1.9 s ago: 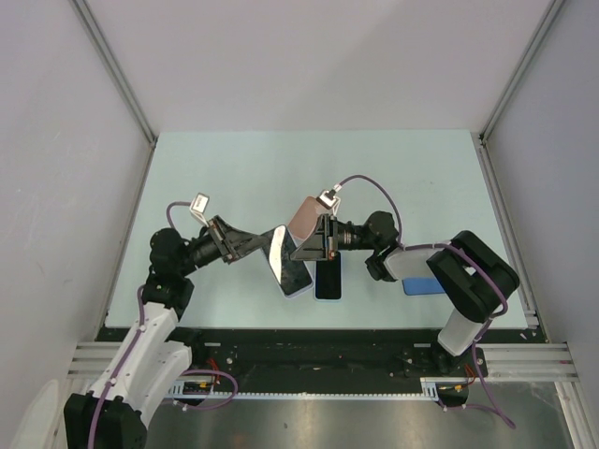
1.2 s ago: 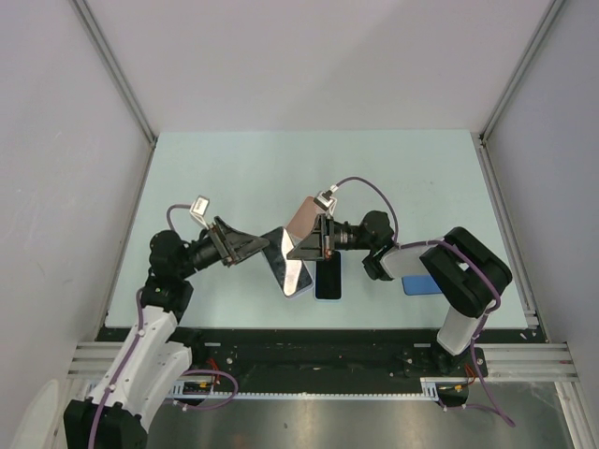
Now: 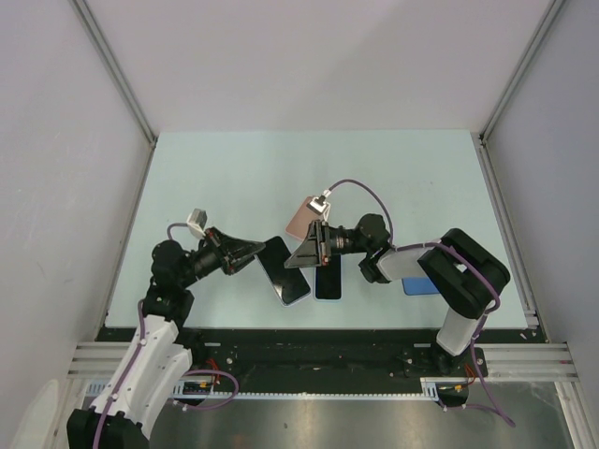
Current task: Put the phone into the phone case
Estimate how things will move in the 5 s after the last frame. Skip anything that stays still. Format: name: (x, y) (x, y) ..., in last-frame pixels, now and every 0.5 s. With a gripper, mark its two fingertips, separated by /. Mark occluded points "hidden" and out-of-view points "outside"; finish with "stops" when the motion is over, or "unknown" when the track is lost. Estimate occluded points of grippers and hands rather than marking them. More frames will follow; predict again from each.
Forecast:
robot's left gripper: (264, 246)/(264, 245) (266, 243)/(268, 240) (264, 245)/(266, 242) (266, 244)/(266, 244) (265, 250)/(270, 247) (271, 254)/(271, 254) (275, 257)/(276, 257) (276, 257)/(276, 257) (270, 260)/(271, 260) (274, 260)/(275, 259) (264, 257)/(271, 253)
robot's right gripper: (283, 264)/(283, 264) (282, 262)/(282, 262) (282, 261)/(281, 262) (281, 260)/(280, 260) (280, 258)/(280, 258) (281, 257)/(280, 256) (285, 251)/(284, 251) (288, 252)/(289, 251) (301, 249)/(316, 238) (341, 232)/(365, 233) (381, 230)/(405, 245)

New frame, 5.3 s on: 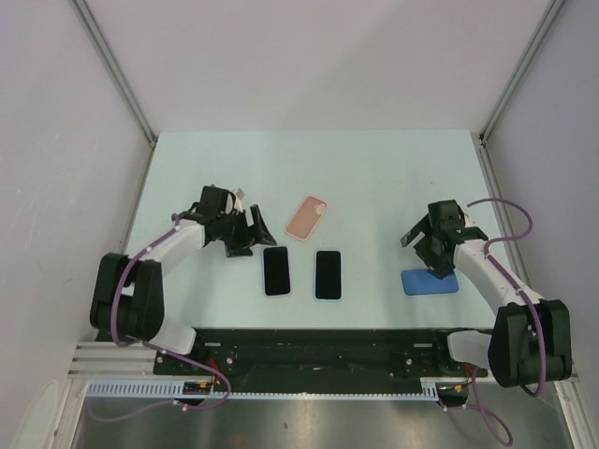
blue phone: (430, 282) (430, 282) (430, 282) (430, 282) (430, 282) (428, 281) (420, 276) (391, 263) (368, 255) (352, 254) (346, 260)
robot's left gripper: (253, 253)/(275, 243) (246, 249)/(270, 242) (246, 249)/(269, 243) (246, 250)/(268, 244) (247, 250)/(269, 244) (247, 250)/(269, 244) (245, 248)/(267, 242) (250, 248)/(272, 244) (301, 243)/(320, 240) (337, 232)/(352, 230) (344, 236)/(344, 236)
robot's right gripper: (405, 246)/(428, 269) (425, 263)/(443, 289) (429, 267)/(442, 291) (428, 266)/(441, 290) (427, 268)/(438, 294) (426, 271)/(434, 294) (418, 272)/(432, 292) (379, 255)/(399, 265) (358, 254)/(376, 257) (342, 256)/(359, 253) (339, 257)/(360, 253)

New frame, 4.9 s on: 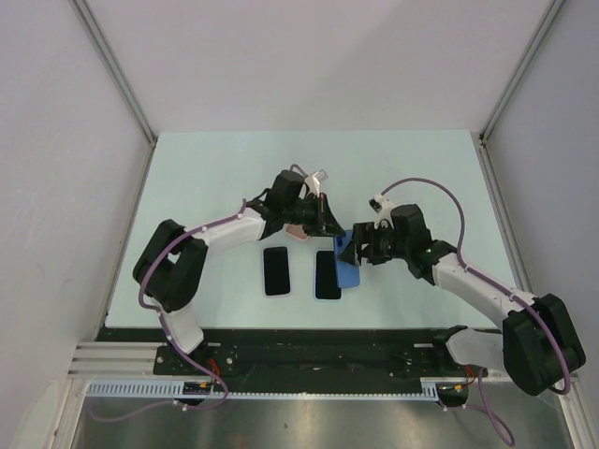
blue phone: (346, 259) (341, 265) (331, 253) hidden hidden (378, 226) (382, 223) (395, 218) (394, 233) (391, 249) (386, 259)
pink phone case: (306, 218) (306, 218) (306, 218) (306, 218) (306, 218) (306, 218) (304, 216) (326, 218) (348, 244) (371, 271) (371, 271)
robot's left gripper: (344, 234)/(344, 234) (338, 239)/(338, 239) (332, 226)/(332, 226) (331, 226)/(331, 226) (319, 209)/(341, 200) (287, 201)/(307, 199) (290, 211)/(297, 211) (315, 215)/(315, 215) (355, 255)/(355, 255) (353, 258)/(366, 255) (353, 262)/(354, 262)
robot's right gripper: (339, 257)/(359, 254) (331, 255)/(352, 249) (334, 257)/(349, 253) (339, 257)/(342, 257) (353, 252)/(353, 252) (378, 235)/(378, 235) (384, 231)/(384, 231) (395, 226)/(395, 226) (404, 247)/(404, 247) (391, 257)/(391, 257) (386, 267)/(386, 267)

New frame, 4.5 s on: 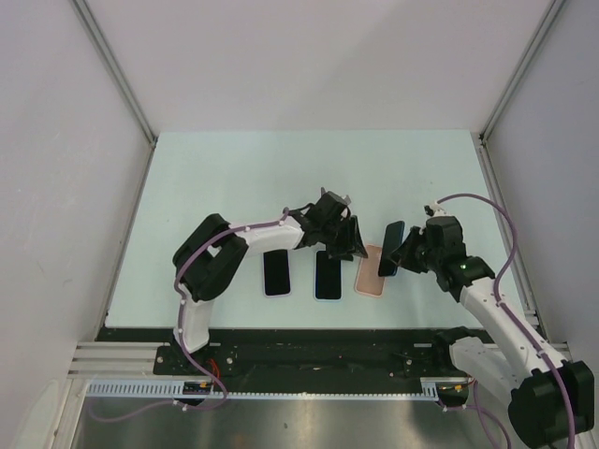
blue phone: (391, 249) (386, 259) (379, 265) (377, 267) stops
robot's left gripper: (353, 258)/(366, 255) (354, 261)/(354, 261) (357, 272)/(358, 272) (359, 273)/(359, 273) (360, 274)/(361, 274) (359, 274)/(360, 274) (358, 272)/(362, 272) (358, 259)/(370, 257) (362, 261)/(370, 260) stops
robot's right gripper: (392, 257)/(392, 257) (386, 267)/(386, 267) (380, 271)/(380, 271) (377, 273)/(377, 273) (379, 274)/(379, 274) (375, 273)/(377, 274) (379, 268)/(390, 276) (384, 267)/(394, 273) (379, 260)/(389, 267) (377, 258)/(384, 266) (379, 259)/(382, 263)

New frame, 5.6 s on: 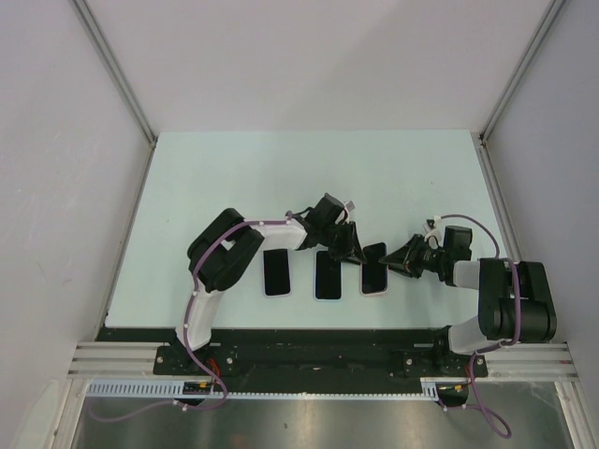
blue phone: (373, 268) (374, 269) (374, 269) (374, 270) (373, 270) (364, 267) (356, 265) (348, 262) (345, 256) (343, 253) (343, 270)
pink phone case: (373, 269) (374, 270) (375, 269) (374, 270) (373, 270) (364, 267) (356, 265) (348, 262) (345, 256) (343, 253) (343, 270)
robot's left gripper: (361, 263)/(366, 262) (361, 264)/(367, 263) (362, 265)/(369, 264) (362, 266)/(370, 264) (362, 266)/(372, 263) (341, 264)/(362, 261) (349, 264)/(354, 263) (347, 265)/(348, 265) (343, 256)/(344, 256) (340, 255)/(341, 255) (342, 279)/(342, 280)
robot's right gripper: (380, 260)/(382, 262) (381, 260)/(384, 263) (381, 257)/(384, 262) (384, 262)/(385, 263) (385, 263)/(385, 263) (382, 246)/(382, 246) (360, 250)/(360, 250) (356, 264)/(358, 265) (354, 274)/(354, 274) (355, 269)/(356, 270) (353, 250)/(357, 250)

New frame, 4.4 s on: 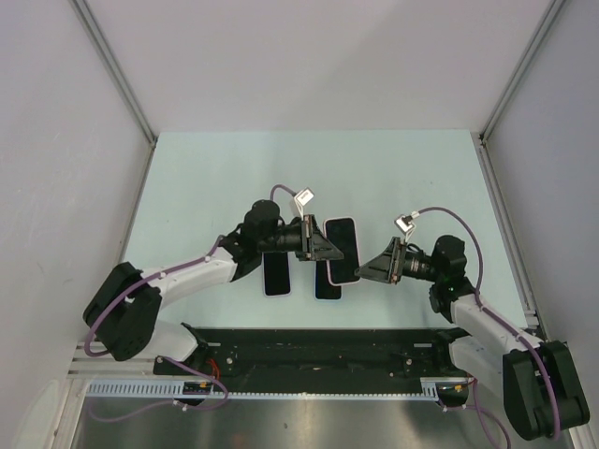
blue phone: (343, 251) (343, 268) (343, 278) (344, 270) (353, 264) (372, 273) (370, 275) (368, 276) stops
pink phone case: (343, 251) (343, 268) (343, 278) (344, 270) (353, 264) (372, 273) (369, 275) (368, 276) stops
robot's left gripper: (341, 254)/(342, 254) (341, 277)/(342, 277) (341, 282)/(342, 282) (342, 278)/(343, 279) (352, 265)/(354, 265) (372, 276)/(374, 276) (369, 278)/(376, 277) (353, 275)/(373, 274) (323, 249)/(350, 256) (276, 237)/(299, 251) (270, 240)/(294, 254)
robot's right gripper: (355, 270)/(355, 271) (354, 251)/(358, 250) (354, 249)/(354, 249) (354, 249)/(360, 249) (378, 244)/(392, 253) (384, 247)/(400, 259) (384, 248)/(401, 260) (386, 253)/(403, 265) (388, 256)/(406, 266) (393, 241)/(411, 246) (393, 244)/(412, 248)

